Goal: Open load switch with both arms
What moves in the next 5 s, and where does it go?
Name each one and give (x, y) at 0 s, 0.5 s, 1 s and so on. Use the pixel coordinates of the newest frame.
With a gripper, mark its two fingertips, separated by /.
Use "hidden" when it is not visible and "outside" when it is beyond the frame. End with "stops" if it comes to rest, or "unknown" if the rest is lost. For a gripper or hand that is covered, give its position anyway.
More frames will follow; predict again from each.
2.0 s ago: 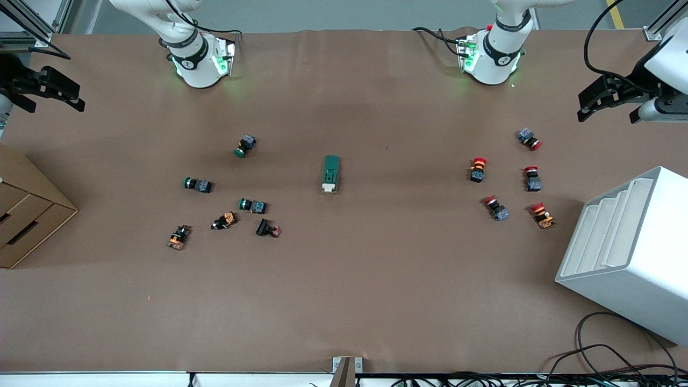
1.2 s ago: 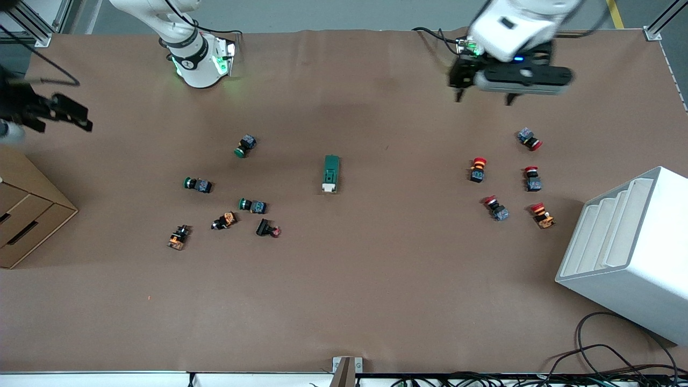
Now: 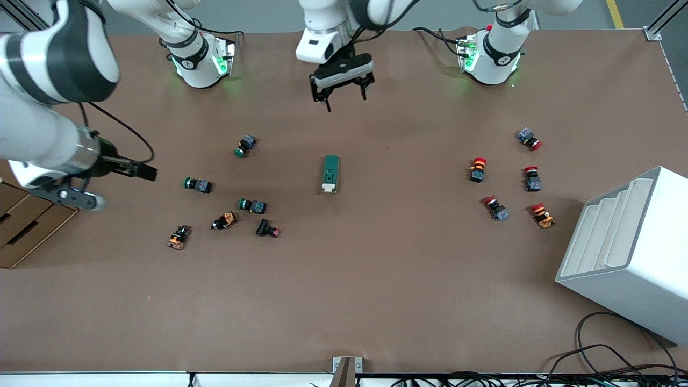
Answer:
robot's left gripper: (330, 109)/(362, 99) (316, 129)/(345, 120) (319, 139)/(346, 135) (317, 145)/(343, 144) (321, 151)/(347, 151) (322, 155)/(347, 157) (323, 160)/(348, 161) stops
robot's right gripper: (117, 166)/(153, 176) (177, 175)/(208, 192) (232, 185)/(254, 208) (289, 183)/(301, 210) (314, 180)/(322, 207) (322, 167)/(330, 193) (321, 162)/(329, 188) (320, 152)/(329, 179) (320, 145)/(329, 171) (319, 142)/(328, 169) (323, 136)/(332, 162)

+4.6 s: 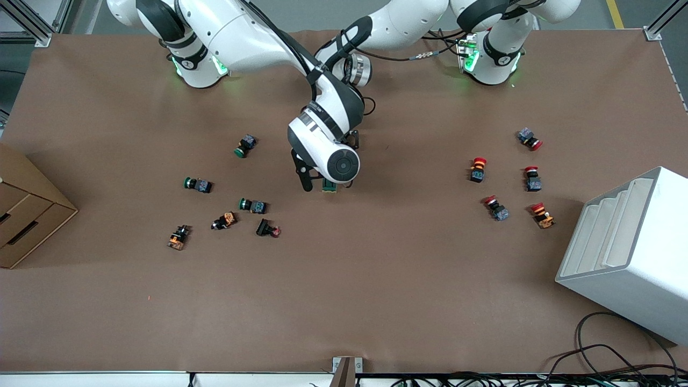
robot's left gripper: (323, 161)/(348, 162) (323, 161)/(348, 162) (323, 161)/(348, 162) (321, 160)/(347, 162) (318, 161)/(343, 162) (313, 157)/(339, 156) (307, 156)/(334, 152) (298, 159)/(328, 153) (308, 176)/(341, 169) (350, 176)/(387, 166) (410, 176)/(452, 169)
robot's right gripper: (319, 141)/(329, 168) (323, 134)/(333, 160) (322, 133)/(331, 159) (321, 133)/(330, 159) (314, 146)/(326, 172) (287, 167)/(306, 191) (217, 198)/(247, 215) (136, 208)/(171, 214) (74, 196)/(114, 196) (52, 187)/(94, 187) (48, 187)/(90, 187)

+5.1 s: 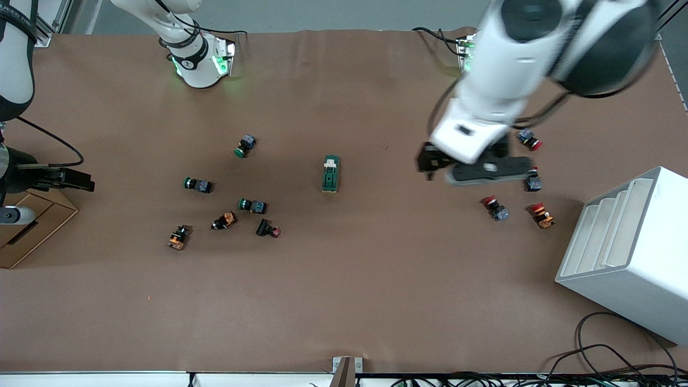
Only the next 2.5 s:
robot's left gripper: (430, 177)/(474, 172) (514, 155)/(563, 156) (572, 124)/(621, 126) (571, 103)/(620, 104) (570, 100)/(619, 101) (568, 111)/(615, 112)
robot's right gripper: (50, 187)/(92, 187) (44, 164)/(88, 164) (33, 139)/(78, 138) (32, 122)/(77, 122) stops

